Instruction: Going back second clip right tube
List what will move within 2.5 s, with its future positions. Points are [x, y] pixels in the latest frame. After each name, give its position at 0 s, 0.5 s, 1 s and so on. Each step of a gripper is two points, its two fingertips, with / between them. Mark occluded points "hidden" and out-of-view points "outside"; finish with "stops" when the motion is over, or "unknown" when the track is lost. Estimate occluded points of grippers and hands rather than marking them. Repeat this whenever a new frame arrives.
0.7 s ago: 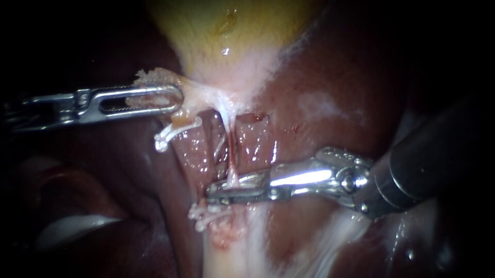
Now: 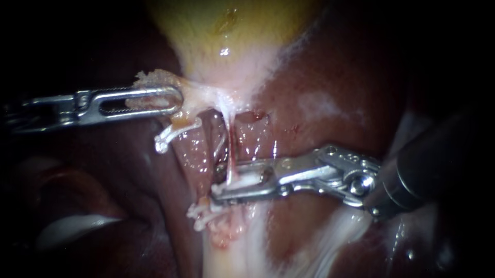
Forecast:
left gripper: [183, 100]/[179, 96] [183, 100]/[179, 96] [183, 101]/[179, 97] [183, 101]/[179, 97] [185, 102]/[182, 98] [199, 109]/[196, 105]
right gripper: [216, 170]/[212, 198] [233, 164]/[231, 198] [251, 159]/[250, 197] [268, 154]/[268, 196] [294, 139]/[296, 187] [301, 136]/[303, 186]

